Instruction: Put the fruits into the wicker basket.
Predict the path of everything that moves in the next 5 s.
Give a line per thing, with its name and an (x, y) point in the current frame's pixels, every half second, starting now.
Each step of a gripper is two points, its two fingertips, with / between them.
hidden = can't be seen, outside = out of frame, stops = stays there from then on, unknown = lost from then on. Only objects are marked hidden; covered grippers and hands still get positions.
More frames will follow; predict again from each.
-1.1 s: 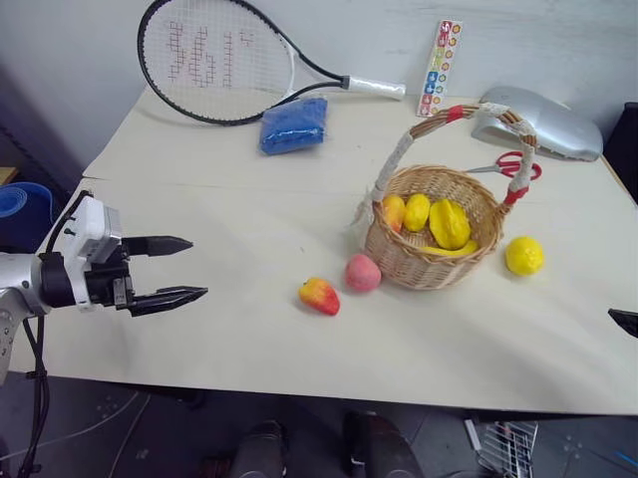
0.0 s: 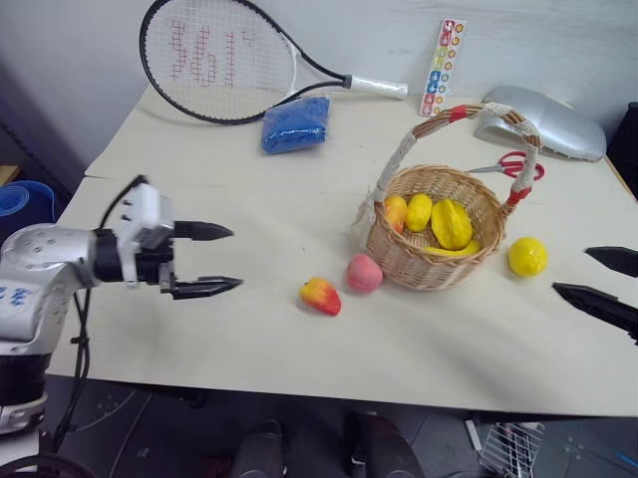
red-yellow mango: (320, 296) (325, 296) (329, 296) (339, 283) (389, 208) (427, 213) (433, 224) (435, 233) (429, 231) (440, 234) (434, 233)
pink peach: (364, 273) (369, 273) (373, 274) (375, 273) (378, 274) (376, 273) (377, 273) (380, 274) (377, 273) (392, 233) (419, 202)
yellow lemon: (527, 257) (528, 258) (536, 260) (539, 261) (542, 264) (540, 261) (542, 262) (545, 265) (539, 260) (550, 268) (545, 263)
wicker basket: (445, 211) (451, 212) (455, 213) (457, 214) (462, 215) (458, 212) (460, 213) (464, 215) (457, 212) (470, 216) (463, 214)
left gripper: (234, 233)/(243, 282) (303, 269)/(287, 316) (334, 277)/(320, 317) (340, 265)/(333, 294) (379, 191)/(387, 225) (415, 185)/(428, 223) (396, 208)/(403, 253) (359, 253)/(355, 297) (385, 256)/(387, 286) (397, 211)/(398, 244) (393, 175)/(397, 216)
right gripper: (551, 285)/(584, 250) (473, 334)/(486, 272) (464, 341)/(479, 279) (467, 327)/(486, 267) (479, 303)/(507, 252) (491, 290)/(526, 244) (493, 294)/(530, 251) (489, 309)/(525, 269) (489, 310)/(527, 271) (485, 306)/(523, 267) (532, 311)/(574, 285)

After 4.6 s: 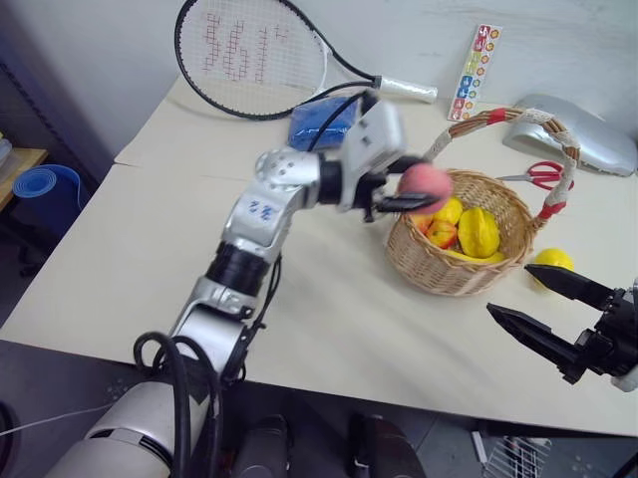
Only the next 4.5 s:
red-yellow mango: (442, 234) (432, 232) (429, 232) (420, 230) (412, 227) (420, 229) (423, 231) (419, 230) (414, 227) (434, 231)
pink peach: (425, 189) (418, 205) (416, 219) (407, 217) (398, 215) (407, 216) (410, 218) (408, 217) (404, 214) (423, 216)
yellow lemon: (552, 268) (543, 262) (538, 260) (531, 253) (524, 246) (517, 240) (458, 209) (455, 229) (450, 227) (474, 232)
wicker basket: (472, 217) (460, 214) (455, 212) (446, 210) (437, 207) (446, 209) (450, 211) (449, 211) (444, 207) (467, 211)
left gripper: (431, 164)/(442, 198) (384, 177)/(386, 221) (343, 201)/(328, 261) (342, 199)/(334, 262) (341, 197)/(340, 263) (336, 187)/(338, 252) (323, 182)/(328, 244) (318, 172)/(324, 232) (322, 168)/(329, 230) (327, 167)/(333, 229)
right gripper: (486, 306)/(524, 266) (543, 312)/(587, 290) (592, 318)/(636, 311) (550, 286)/(588, 278) (508, 255)/(537, 246) (501, 250)/(529, 243) (447, 218)/(480, 207) (473, 209)/(516, 200) (495, 197)/(528, 195) (520, 210)/(534, 207)

